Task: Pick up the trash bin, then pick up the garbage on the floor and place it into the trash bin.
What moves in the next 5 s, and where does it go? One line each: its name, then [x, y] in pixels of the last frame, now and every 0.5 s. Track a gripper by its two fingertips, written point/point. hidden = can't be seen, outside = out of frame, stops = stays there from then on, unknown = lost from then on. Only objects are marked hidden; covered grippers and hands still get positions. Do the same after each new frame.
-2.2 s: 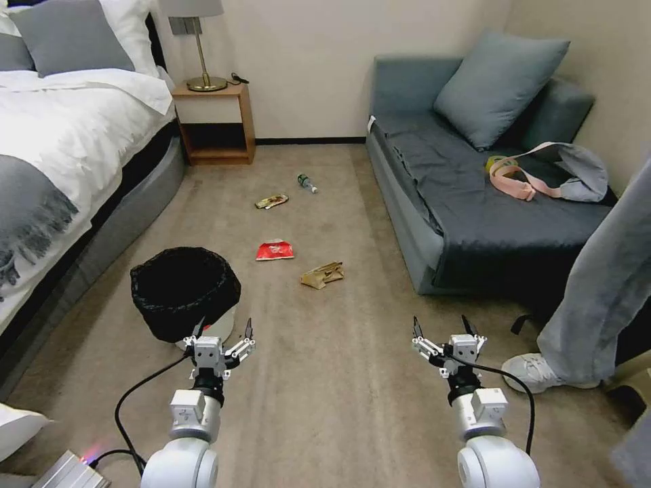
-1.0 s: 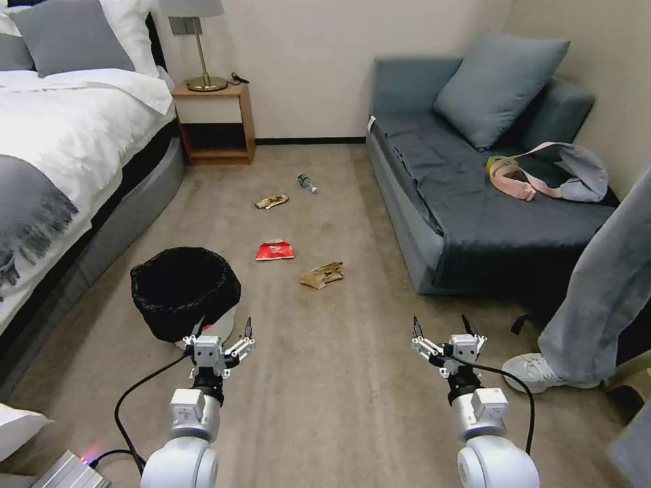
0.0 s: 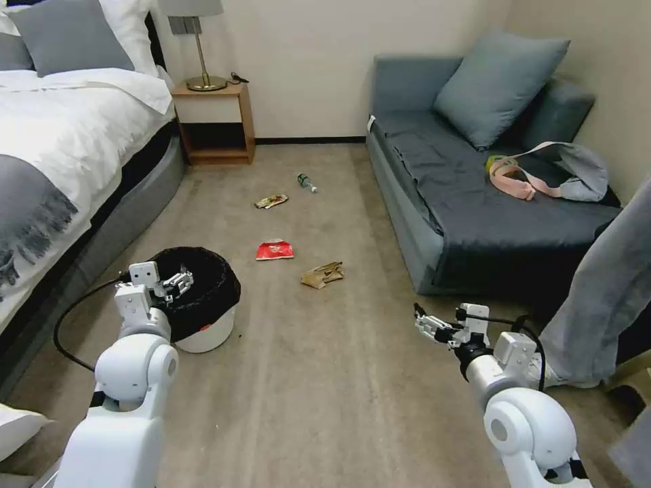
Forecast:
white trash bin with black liner: [187, 298] [187, 298] [187, 298] [187, 298] [187, 298] [187, 298] [187, 298] [186, 298] [182, 299] [178, 300] [160, 306]
robot's left gripper: [135, 276]/[184, 268] [108, 287]/[157, 277] [95, 286]/[143, 277] [93, 287]/[137, 276] [98, 299]/[138, 287] [104, 286]/[144, 275] [122, 292]/[155, 283] [132, 301]/[160, 294] [140, 297]/[148, 295] [127, 296]/[132, 295] [112, 288]/[114, 288]
robot's right gripper: [460, 313]/[417, 307] [440, 324]/[399, 320] [438, 331]/[396, 328] [431, 337]/[389, 334] [409, 340]/[369, 340] [403, 343]/[362, 343] [400, 342]/[360, 343] [397, 340]/[358, 340] [394, 342]/[354, 341] [392, 345]/[353, 345] [398, 342]/[358, 342]

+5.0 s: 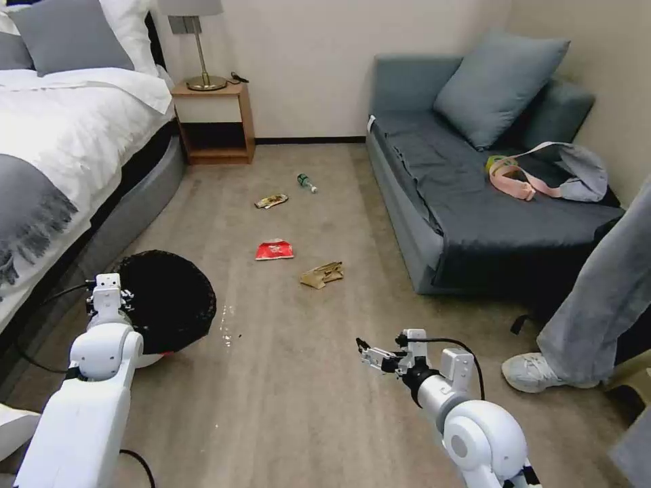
crumpled brown paper bag: [322, 274] [322, 274] [322, 285] [322, 295] [322, 305] [322, 315] [322, 325] [321, 350] [321, 374] [320, 399] [319, 425]
red and white wrapper: [275, 250] [275, 250] [273, 259] [272, 267] [271, 276] [270, 284] [269, 293] [264, 312] [260, 332] [255, 352] [251, 374]
robot's right gripper: [398, 342]/[358, 342] [410, 336]/[371, 334] [412, 337]/[373, 335] [409, 338]/[370, 336] [407, 340]/[368, 338] [407, 342]/[368, 340] [403, 345]/[364, 344] [399, 348]/[360, 348] [396, 347]/[358, 349] [387, 356]/[349, 363] [380, 363]/[343, 373]

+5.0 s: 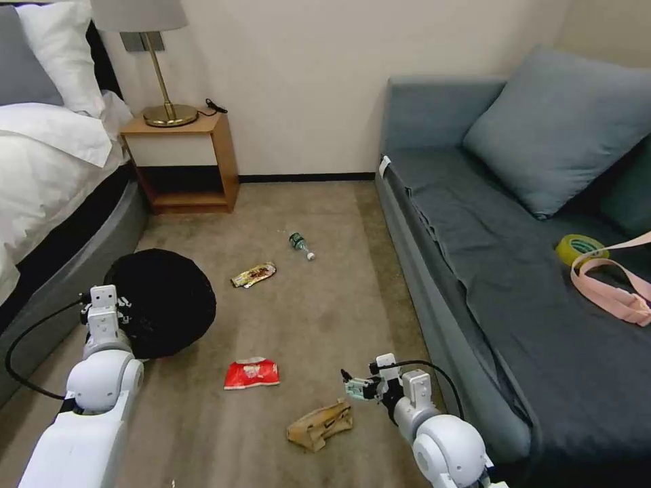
white trash bin with black liner: [159, 305] [159, 308] [160, 313] [163, 317] [163, 317] [163, 320] [163, 322] [160, 325] [150, 325] [140, 325] [137, 326]
crumpled brown paper bag: [319, 425] [320, 440] [320, 440] [320, 440] [320, 440] [314, 437] [307, 434] stops
robot's left gripper: [108, 291]/[110, 291] [107, 294]/[110, 294] [108, 299]/[110, 299] [116, 305]/[118, 304] [110, 301]/[113, 300] [110, 308]/[112, 308] [113, 312]/[115, 312] [111, 313]/[114, 313] [98, 313]/[100, 313] [87, 313]/[89, 313] [83, 314]/[86, 314]
robot's right gripper: [380, 363]/[343, 373] [368, 369]/[335, 391] [355, 372]/[331, 403] [357, 396]/[340, 435] [357, 409]/[344, 449] [350, 407]/[338, 446] [340, 414]/[334, 432] [336, 423]/[335, 424] [342, 423]/[342, 424] [338, 419]/[334, 426] [336, 408]/[319, 432]

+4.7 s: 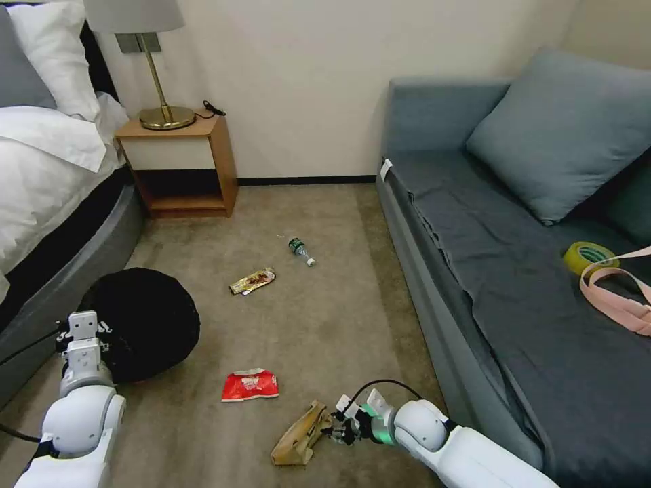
white trash bin with black liner: [137, 325] [136, 327] [135, 328] [134, 329] [133, 329] [133, 332] [133, 337] [147, 331] [163, 324] [180, 317] [183, 318]
crumpled brown paper bag: [302, 435] [302, 435] [301, 435] [296, 437] [293, 441] [298, 435] [305, 413] [273, 374] [234, 339] [194, 304] [187, 317]
robot's left gripper: [85, 314]/[88, 313] [83, 314]/[86, 314] [81, 317]/[84, 316] [81, 318]/[83, 317] [80, 318]/[83, 318] [81, 320]/[83, 320] [80, 326]/[83, 326] [112, 319]/[115, 318] [128, 311]/[130, 311] [130, 307]/[132, 306] [136, 303]/[139, 303]
robot's right gripper: [334, 417]/[326, 431] [335, 404]/[315, 434] [327, 405]/[307, 437] [321, 411]/[304, 439] [315, 419]/[308, 430] [318, 419]/[318, 419] [324, 390]/[324, 390] [289, 291]/[289, 291] [240, 278]/[240, 278] [216, 283]/[216, 283] [197, 288]/[194, 291]

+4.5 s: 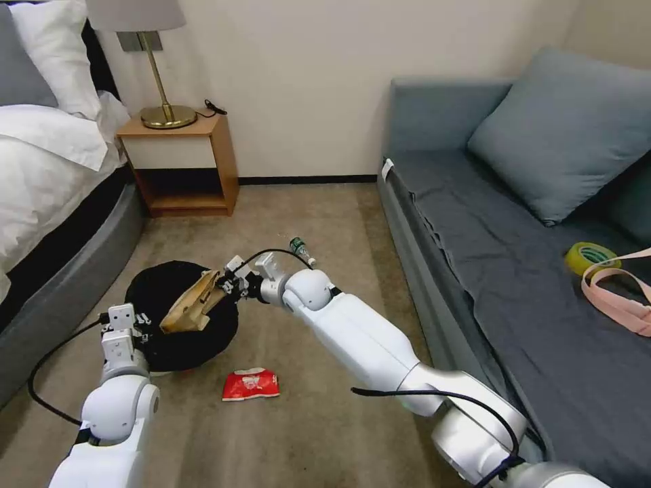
white trash bin with black liner: [180, 317] [183, 318] [186, 320] [170, 320] [145, 320] [135, 325] [123, 332] [115, 337] stops
crumpled brown paper bag: [194, 304] [187, 317] [180, 329] [161, 335] [137, 338] [125, 343] [114, 349] [105, 353] stops
robot's left gripper: [130, 307]/[132, 306] [136, 303]/[139, 303] [135, 306]/[137, 305] [135, 307]/[137, 307] [96, 309]/[99, 309] [82, 313]/[84, 313] [71, 320]/[73, 319] [55, 326]/[57, 325] stops
robot's right gripper: [216, 283]/[216, 283] [197, 288]/[194, 291] [215, 282]/[198, 301] [232, 272]/[206, 299] [276, 325]/[257, 356] [279, 345]/[261, 376] [265, 358]/[247, 390] [279, 365]/[263, 397] [280, 368]/[266, 395] [276, 369]/[263, 394] [272, 376]/[268, 383]

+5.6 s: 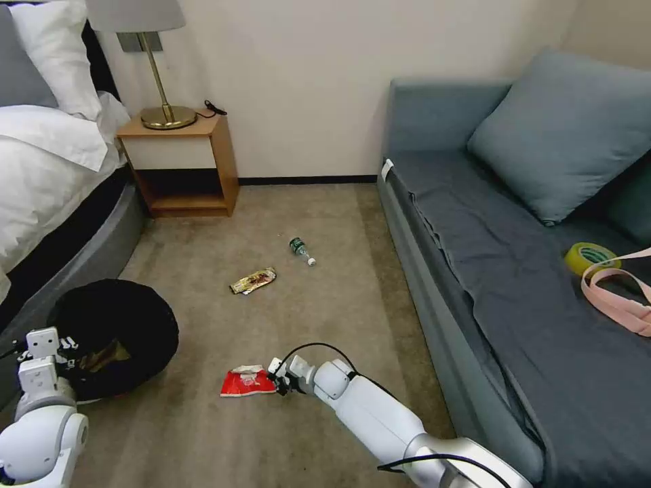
white trash bin with black liner: [112, 341] [113, 340] [120, 331] [131, 326] [140, 323] [141, 322] [122, 317] [111, 323] [101, 333] [82, 334] [80, 334]
crumpled brown paper bag: [103, 357] [104, 356] [111, 348] [120, 344] [126, 344] [129, 343] [117, 337] [115, 342] [115, 351] [100, 352] [98, 352]
red and white wrapper: [249, 381] [242, 330] [219, 272] [167, 287] [163, 320] [160, 342] [147, 333] [142, 335] [140, 339] [125, 339] [122, 340]
robot's left gripper: [53, 330]/[55, 330] [53, 329]/[55, 329] [62, 320]/[64, 320] [74, 315]/[77, 314] [84, 313]/[86, 312] [90, 312]/[93, 312] [58, 309]/[61, 309] [43, 325]/[46, 324] [45, 344]/[47, 343] [13, 345]/[16, 343] [16, 343]/[19, 342]
robot's right gripper: [270, 377]/[270, 378] [259, 336]/[259, 336] [242, 271]/[242, 272] [190, 298]/[190, 298] [188, 323]/[188, 323] [192, 306]/[179, 324] [258, 256]/[224, 274] [346, 274]/[314, 283] [366, 291]/[334, 298] [357, 291]/[324, 298] [352, 289]/[320, 296]

